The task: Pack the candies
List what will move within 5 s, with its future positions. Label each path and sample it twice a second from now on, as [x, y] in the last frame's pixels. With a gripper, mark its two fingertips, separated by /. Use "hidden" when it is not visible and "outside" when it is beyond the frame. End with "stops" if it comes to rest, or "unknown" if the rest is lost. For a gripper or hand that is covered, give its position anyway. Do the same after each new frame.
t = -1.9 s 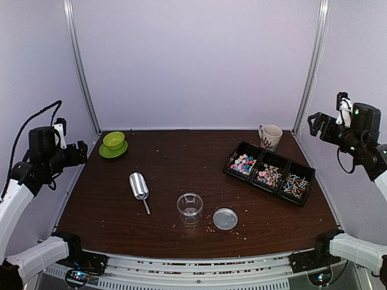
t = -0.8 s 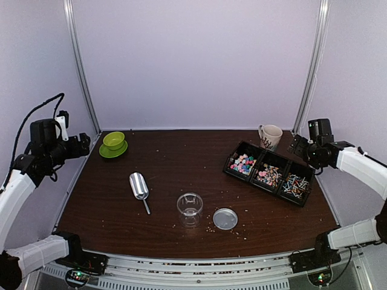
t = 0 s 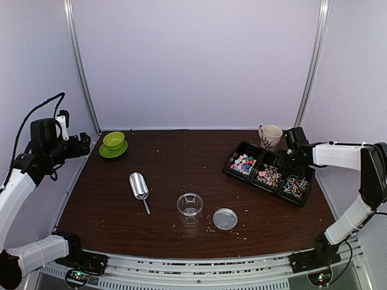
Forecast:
black three-compartment candy tray: [269, 173] [257, 174] [244, 174] [225, 172] [209, 169] [192, 167] stops
scoopful of colourful star candies: [243, 164] [229, 169] [215, 174] [195, 175] [180, 175] [165, 176] stops
robot's left gripper: [68, 143]/[90, 139] [67, 142]/[90, 139] [68, 142]/[90, 139] [68, 142]/[90, 139] [68, 143]/[90, 139] [74, 145]/[96, 142] [92, 151]/[111, 151] [108, 155]/[127, 152] [115, 170]/[132, 166] [110, 164]/[129, 160] [110, 167]/[129, 163]
robot's right gripper: [276, 162]/[290, 168] [275, 167]/[283, 169] [263, 167]/[268, 168] [237, 162]/[242, 162] [212, 155]/[216, 154] [201, 152]/[205, 151] [200, 138]/[221, 129] [222, 163]/[243, 153] [196, 171]/[212, 156] [191, 194]/[201, 181] [194, 199]/[199, 191]

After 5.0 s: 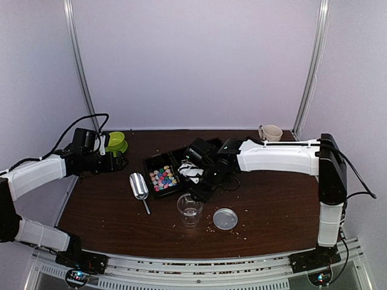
clear plastic jar: [190, 210] [198, 202] [205, 195] [213, 188] [213, 188] [213, 188] [213, 188] [213, 188] [213, 188] hidden hidden
metal scoop: [140, 190] [140, 190] [140, 190] [140, 190] [140, 190] [140, 190] [138, 187] [133, 180] [133, 172] [148, 161] [157, 156]
robot's left gripper: [110, 167]/[129, 163] [111, 168]/[129, 164] [111, 171]/[130, 167] [118, 176]/[135, 171] [128, 179]/[140, 176] [134, 177]/[138, 176] [135, 178]/[136, 178] [128, 170]/[128, 170] [123, 157]/[124, 157] [135, 147]/[136, 146] [143, 143]/[144, 142]
robot's right gripper: [194, 199]/[199, 192] [197, 196]/[199, 194] [210, 181]/[212, 179] [219, 178]/[223, 174] [217, 170]/[230, 160] [220, 171]/[233, 160] [219, 171]/[234, 160] [219, 168]/[238, 152] [207, 168]/[226, 146] [167, 191]/[184, 164] [163, 184]/[176, 168]

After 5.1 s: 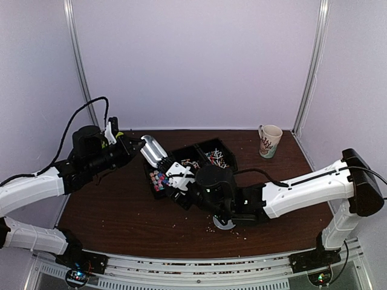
metal scoop: [158, 156] [163, 156] [165, 157] [165, 157] [176, 147] [208, 133] [230, 135] [232, 141] stops
robot's left gripper: [144, 143]/[145, 142] [151, 144]/[151, 143] [153, 146]/[154, 145] [153, 145]/[154, 144] [137, 144]/[149, 131] [122, 132]/[140, 125] [141, 132]/[157, 135] [150, 145]/[161, 149] [153, 155]/[161, 158] [157, 159]/[162, 161] [158, 163]/[160, 164]
robot's right gripper: [164, 183]/[175, 168] [169, 173]/[176, 167] [172, 171]/[177, 166] [174, 168]/[176, 166] [186, 156]/[188, 154] [218, 142]/[220, 140] [235, 147]/[237, 145] [239, 147]/[242, 146] stops

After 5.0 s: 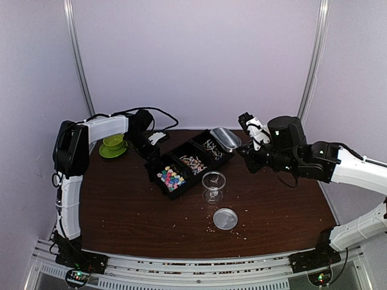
black three-compartment candy tray: [189, 164] [175, 170] [169, 174] [169, 174] [169, 174] [171, 173] [172, 172] [174, 173] [175, 174] [171, 175] [168, 175]
metal scoop: [231, 141] [221, 149] [207, 158] [197, 169] [191, 179] [192, 181] [192, 182] [192, 180] [192, 178] [186, 187] [177, 191]
scoopful of colourful star candies: [171, 179] [161, 187] [158, 193] [158, 193] [158, 193] [160, 192] [163, 192] [166, 193] [168, 194] [159, 195] [154, 195]
robot's left gripper: [158, 163]/[160, 164] [143, 173]/[145, 174] [138, 179]/[140, 180] [138, 178]/[146, 180] [141, 182]/[146, 184] [144, 183]/[146, 183] [150, 185]/[151, 185] [158, 190]/[160, 190] [154, 189]/[155, 189] [145, 187]/[147, 187] [140, 185]/[142, 186]
robot's right gripper: [238, 149]/[240, 148] [233, 154]/[235, 152] [217, 163]/[218, 161] [206, 171]/[208, 169] [201, 180]/[202, 177] [200, 182]/[201, 180] [202, 182]/[203, 180] [201, 176]/[202, 174] [201, 178]/[202, 175] [193, 185]/[194, 183] [189, 189]/[190, 187]

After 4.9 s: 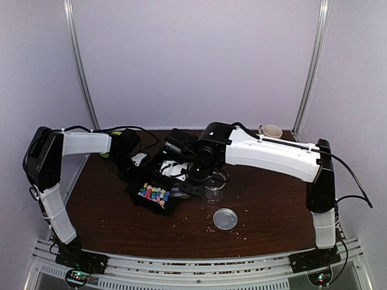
metal scoop: [178, 191] [168, 193] [161, 196] [158, 199] [156, 202] [155, 202] [155, 199] [156, 197] [157, 194] [165, 184] [171, 181]
scoopful of colourful star candies: [154, 195] [151, 195] [150, 198] [148, 200] [147, 201] [147, 201] [148, 198] [148, 196] [150, 193] [158, 182] [165, 179]
robot's right gripper: [190, 189]/[190, 186] [186, 191]/[186, 189] [179, 194]/[180, 192] [167, 196]/[168, 194] [158, 204]/[158, 202] [164, 206]/[165, 204] [164, 205]/[165, 204] [165, 201]/[166, 199] [165, 198]/[166, 196] [168, 195]/[169, 193] [177, 185]/[178, 183]

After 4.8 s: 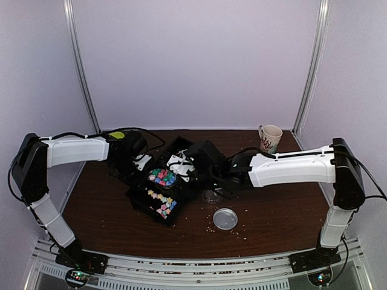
metal scoop: [169, 179] [175, 184] [184, 186] [209, 172] [227, 174] [233, 180] [233, 182] [233, 182] [231, 180] [222, 180] [201, 182]
scoopful of colourful star candies: [162, 177] [169, 182] [178, 184] [203, 170] [222, 172] [228, 178] [228, 180] [218, 187] [213, 193] stops
robot's right gripper: [176, 183]/[177, 181] [180, 189]/[181, 187] [196, 188]/[196, 186] [222, 174]/[224, 172] [238, 180]/[239, 178] [243, 181]/[244, 179] [244, 184]/[245, 182] [244, 184]/[245, 181] [244, 180]/[244, 178] [231, 181]/[232, 179] [212, 181]/[213, 179]

